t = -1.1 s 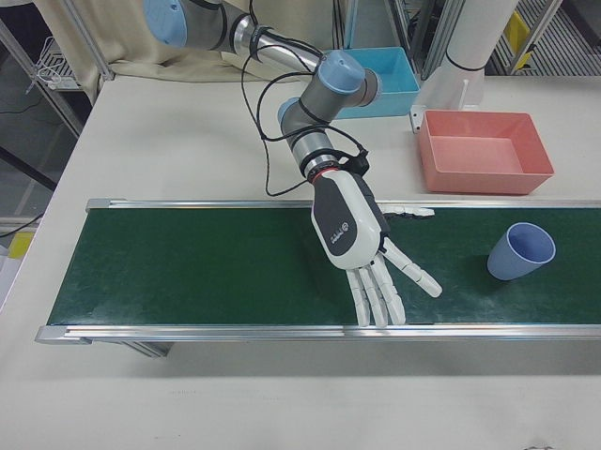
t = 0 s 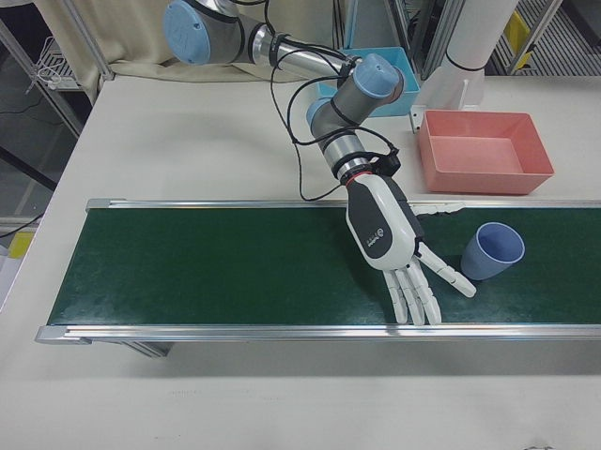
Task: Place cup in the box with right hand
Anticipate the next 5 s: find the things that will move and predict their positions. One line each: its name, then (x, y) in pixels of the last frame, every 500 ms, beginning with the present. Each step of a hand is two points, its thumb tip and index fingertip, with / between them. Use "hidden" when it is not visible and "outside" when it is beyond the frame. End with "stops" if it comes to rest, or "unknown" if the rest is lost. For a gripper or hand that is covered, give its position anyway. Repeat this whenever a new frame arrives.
blue plastic cup: (492, 251) (480, 251) (468, 251) (456, 251) (448, 249) (464, 228) (480, 208) (526, 148) (531, 125) (516, 122) (507, 133)
white robot hand: (463, 205)/(472, 293) (463, 205)/(472, 293) (463, 205)/(471, 293) (464, 208)/(472, 295) (466, 209)/(476, 294) (470, 197)/(498, 266) (473, 186)/(520, 239) (515, 134)/(578, 171) (522, 114)/(580, 143) (508, 113)/(555, 138) (510, 105)/(553, 135)

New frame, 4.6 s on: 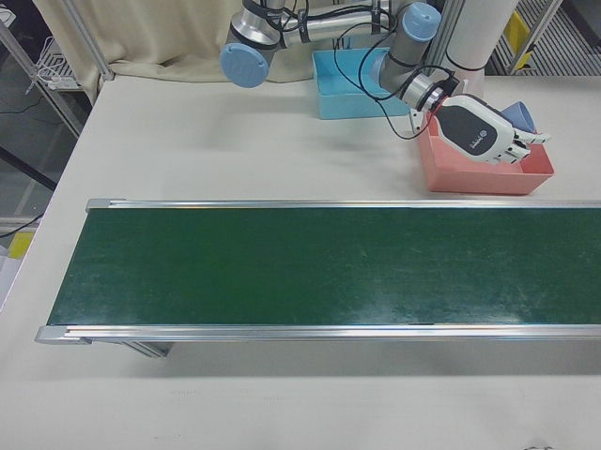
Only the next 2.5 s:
blue plastic cup: (513, 122) (505, 136) (497, 150) (490, 163) stops
white robot hand: (505, 112)/(549, 137) (512, 103)/(555, 135) (518, 94)/(560, 132) (518, 89)/(557, 133) (455, 115)/(469, 159) (401, 138)/(394, 181)

